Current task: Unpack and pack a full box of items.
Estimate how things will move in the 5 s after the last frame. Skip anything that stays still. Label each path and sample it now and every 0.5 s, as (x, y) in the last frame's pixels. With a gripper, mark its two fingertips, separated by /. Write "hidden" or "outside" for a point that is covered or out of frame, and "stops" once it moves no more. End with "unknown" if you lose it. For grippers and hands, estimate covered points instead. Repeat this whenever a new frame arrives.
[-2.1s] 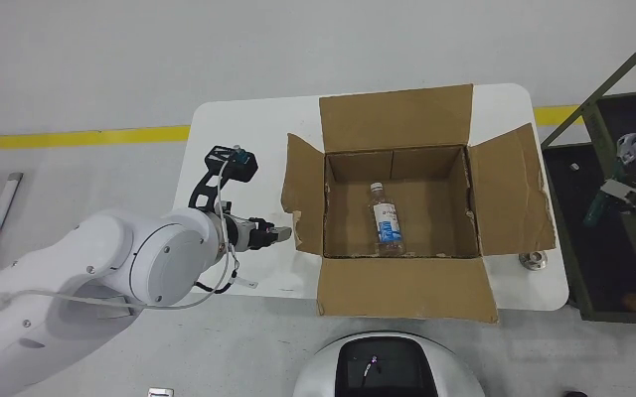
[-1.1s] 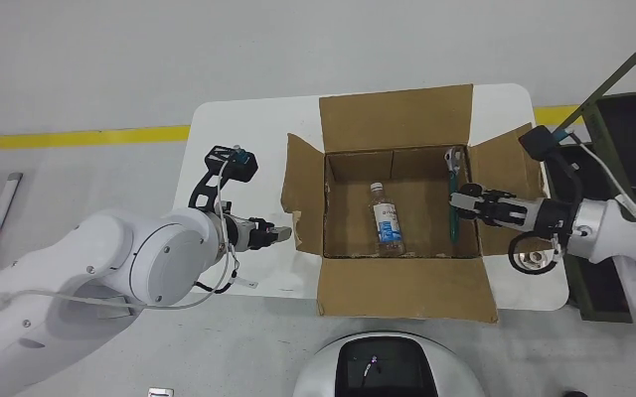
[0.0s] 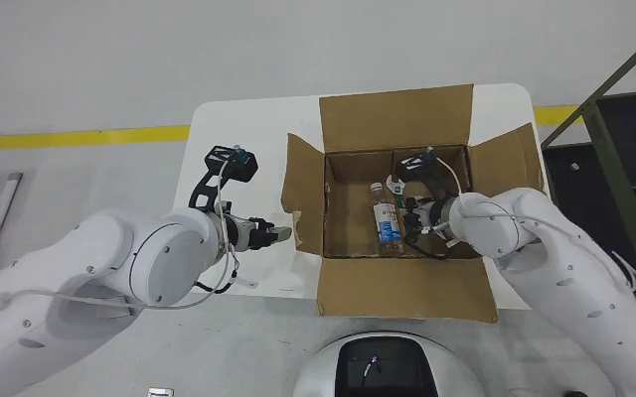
clear plastic bottle with blue and white label: (386, 220) (386, 220) (369, 223) (356, 223) stops
green-handled adjustable wrench: (401, 203) (401, 203) (384, 217) (376, 221) stops
robot's right gripper: (403, 212)/(405, 212) (403, 210)/(404, 209) (386, 222)/(387, 222) (380, 214)/(381, 214) (369, 211)/(390, 205) (437, 148)/(437, 148) (623, 163)/(624, 163) (612, 231)/(613, 231) (565, 256)/(568, 255) (529, 257)/(555, 252) (526, 258)/(550, 253)

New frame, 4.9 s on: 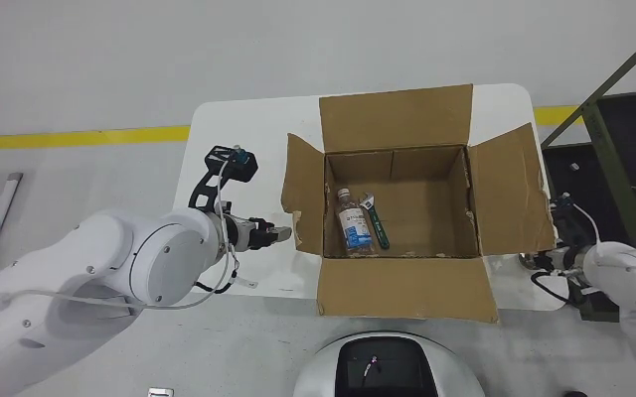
round metal flange: (533, 258) (533, 253) (533, 249) (519, 237) (483, 213) (449, 197) (417, 214) (399, 225) stops
robot's right gripper: (527, 257)/(551, 252) (526, 260)/(546, 256) (529, 258)/(539, 256) (548, 227)/(559, 226) (592, 147)/(603, 146) (435, 205)/(444, 200) (402, 220)/(410, 216) (391, 227)/(407, 218) (412, 161)/(413, 161) (632, 97)/(633, 97) (519, 178)/(519, 178)

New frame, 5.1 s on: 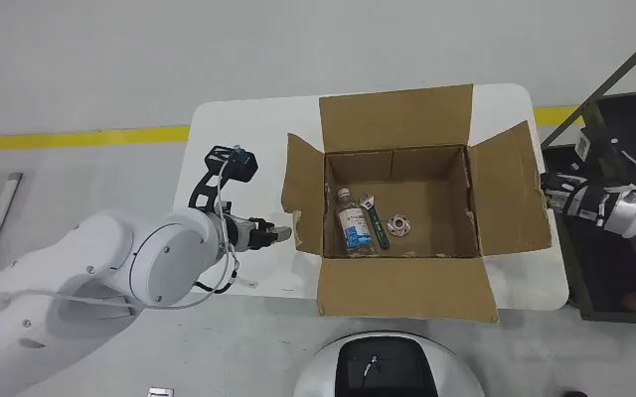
cardboard box: (405, 202) (396, 202) (397, 202) (400, 202) (401, 202) (401, 206) (401, 213) (402, 221) (403, 228) stops
robot's left gripper: (224, 214)/(294, 235) (226, 213)/(294, 233) (259, 212)/(292, 224) (309, 208)/(310, 209) (343, 225)/(343, 226) (354, 227)/(354, 227) (361, 235)/(361, 236) (363, 238)/(364, 238) (322, 215)/(370, 264) (303, 215)/(358, 266) (303, 215)/(358, 266)
robot's right gripper: (503, 180)/(503, 181) (448, 213)/(449, 213) (453, 192)/(454, 192) (483, 171)/(483, 171) (520, 133)/(520, 133) (471, 109)/(471, 109) (462, 100)/(462, 100) (453, 107)/(453, 108) (448, 137)/(448, 137) (439, 164)/(439, 164) (439, 169)/(439, 169)

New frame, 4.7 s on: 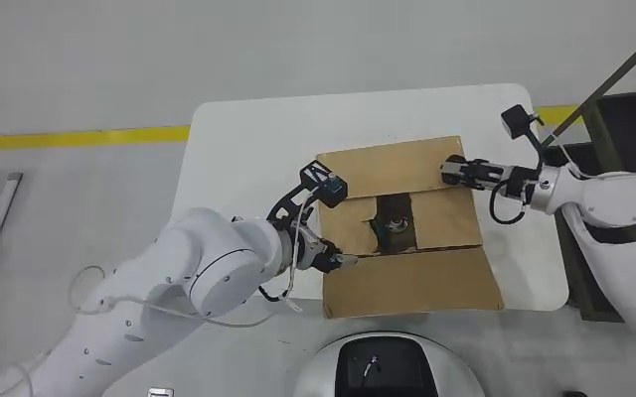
cardboard box: (403, 228) (403, 228) (403, 228) (403, 228) (405, 220) (404, 210) (402, 202) stops
robot's left gripper: (303, 215)/(358, 266) (304, 213)/(358, 263) (263, 205)/(311, 268) (283, 241)/(322, 302) (293, 236)/(336, 297) (291, 215)/(346, 274) (280, 201)/(334, 251) (287, 194)/(338, 242) (304, 210)/(357, 253) (300, 207)/(354, 249) (252, 216)/(310, 242)
robot's right gripper: (440, 168)/(440, 169) (441, 165)/(441, 165) (438, 166)/(438, 166) (435, 170)/(435, 170) (433, 172)/(433, 172) (431, 159)/(431, 160) (433, 146)/(433, 146) (418, 168)/(418, 168) (413, 181)/(414, 181) stops

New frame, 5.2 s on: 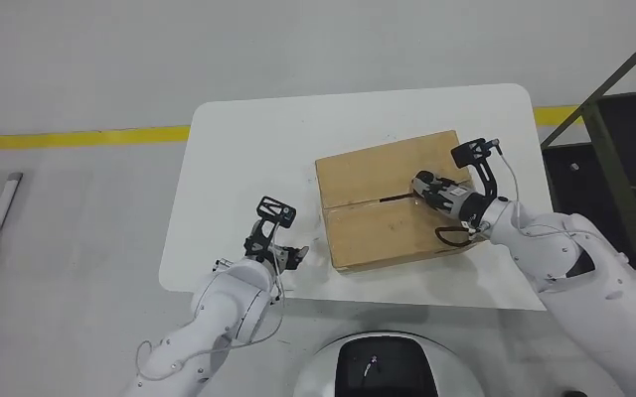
strip of clear tape: (281, 220) (281, 220) (281, 220) (286, 216) (287, 202) (284, 181) (283, 168) (285, 187) (288, 207) (290, 222) (290, 222)
robot's left gripper: (255, 227)/(310, 252) (278, 222)/(329, 246) (285, 210)/(320, 224) (297, 213)/(297, 213) (282, 197)/(283, 198) (263, 171)/(307, 182) (249, 161)/(312, 177) (282, 170)/(348, 192) (276, 201)/(317, 201) (253, 219)/(311, 239) (273, 211)/(325, 234)

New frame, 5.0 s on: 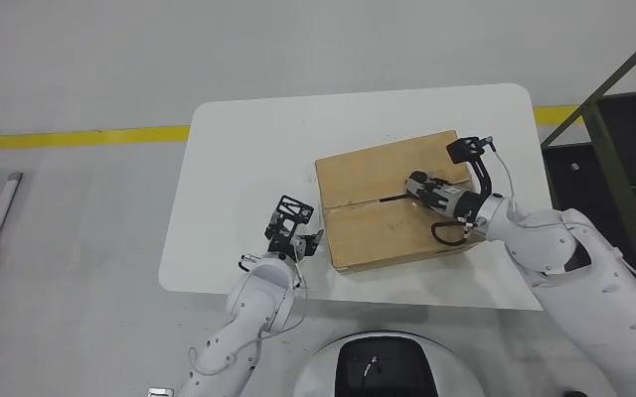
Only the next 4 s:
robot's left gripper: (273, 211)/(325, 234) (297, 207)/(307, 211) (295, 212)/(296, 212) (273, 218)/(321, 242) (279, 203)/(331, 229) (299, 201)/(327, 214) (301, 206)/(302, 206) (276, 196)/(312, 208) (255, 190)/(313, 204)

